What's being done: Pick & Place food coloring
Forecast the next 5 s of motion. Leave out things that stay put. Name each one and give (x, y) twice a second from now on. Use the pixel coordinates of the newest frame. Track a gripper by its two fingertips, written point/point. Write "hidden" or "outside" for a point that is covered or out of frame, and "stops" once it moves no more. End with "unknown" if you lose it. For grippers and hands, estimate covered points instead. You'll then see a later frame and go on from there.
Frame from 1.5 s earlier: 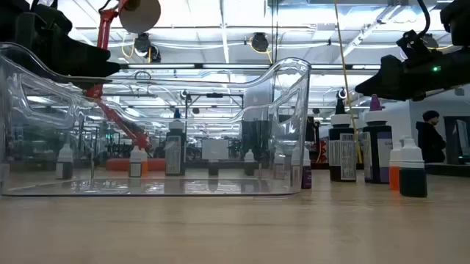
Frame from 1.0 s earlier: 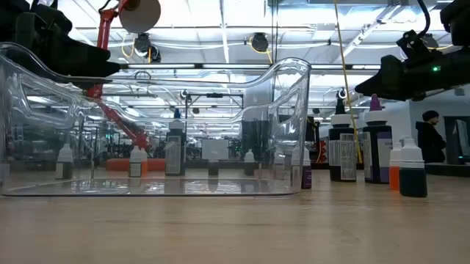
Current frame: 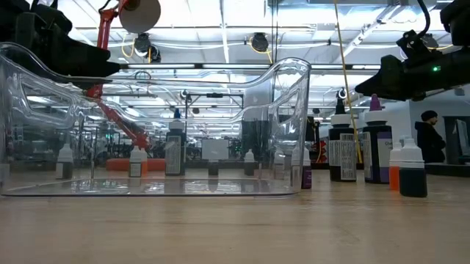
robot's right gripper: (356, 103)/(365, 104) (356, 103)/(365, 104) (356, 103)/(365, 104) (356, 103)/(365, 104) (355, 98)/(364, 101) (351, 78)/(357, 93) outside (464, 1)/(462, 21) outside outside outside

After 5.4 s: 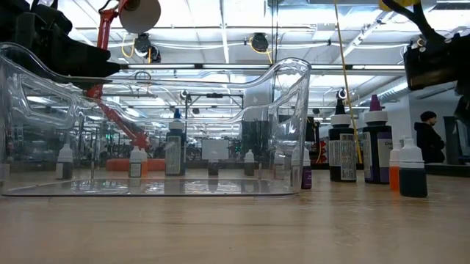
small yellow-labelled dye bottle: hidden hidden hidden hidden hidden hidden hidden (189, 84) (178, 115) (167, 147) (165, 160)
robot's right gripper: outside outside outside outside (469, 152)/(466, 154) outside (206, 10)/(206, 13) (194, 120)/(193, 120) (176, 149)/(176, 148) (160, 166)/(160, 165) (153, 154)/(157, 151)

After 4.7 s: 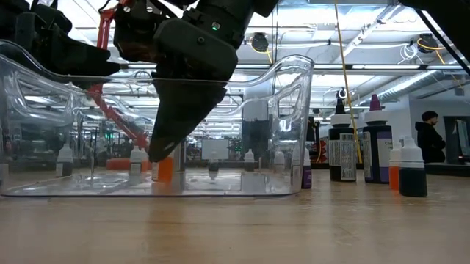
small orange dye bottle: (398, 168) (398, 168) (398, 168) (398, 168) (398, 168) (398, 168) (398, 168) (398, 168) (398, 168) (392, 153) (385, 134)
robot's right gripper: (159, 164)/(160, 162) (156, 119)/(160, 120) outside/(258, 16) (402, 78)/(392, 85) (397, 135)/(386, 137) (393, 154)/(384, 153) (392, 154)/(383, 154) (393, 155)/(385, 155) (400, 177)/(390, 173) (396, 175)/(389, 173) (392, 171)/(388, 170)

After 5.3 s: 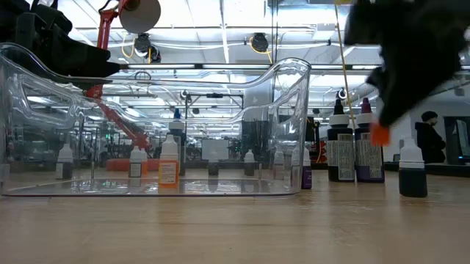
small orange dye bottle: (380, 123) (268, 47) (191, 36) (197, 121) (205, 150) (203, 161) stops
robot's right gripper: (372, 123)/(369, 125) outside (179, 50)/(180, 53) (196, 133)/(195, 133) (204, 163)/(203, 163) (201, 161)/(201, 161) (196, 150)/(196, 150) (218, 69)/(218, 80) (398, 24)/(385, 35) (409, 130)/(392, 125) (414, 159)/(395, 154)

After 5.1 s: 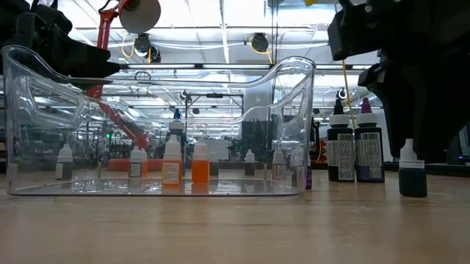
small yellow-labelled dye bottle: (173, 163) (173, 163) (173, 163) (173, 163) (173, 163) (173, 163) (173, 163) (174, 161) (184, 162) stops
small dark green dye bottle: (412, 170) (412, 170) (412, 170) (407, 156) (394, 122) (284, 22) (215, 75) (218, 124) (220, 163) stops
robot's right gripper: (412, 160)/(393, 154) (412, 160)/(394, 155) (414, 175)/(396, 168) (410, 167)/(398, 165) (383, 109)/(380, 111) (276, 5)/(274, 9) (210, 65)/(210, 67) (216, 133)/(215, 133) (212, 153)/(211, 153) (215, 152)/(213, 152) (214, 111)/(211, 117)

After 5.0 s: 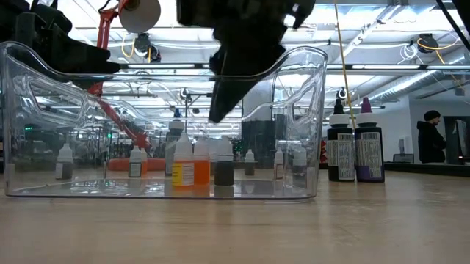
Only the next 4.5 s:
robot's right gripper: (214, 111)/(211, 117) (289, 32)/(284, 44) (331, 120)/(324, 125) (316, 114)/(307, 117) (308, 142)/(299, 140) (304, 159)/(295, 156) (295, 155)/(287, 153) (294, 156)/(288, 154) stops

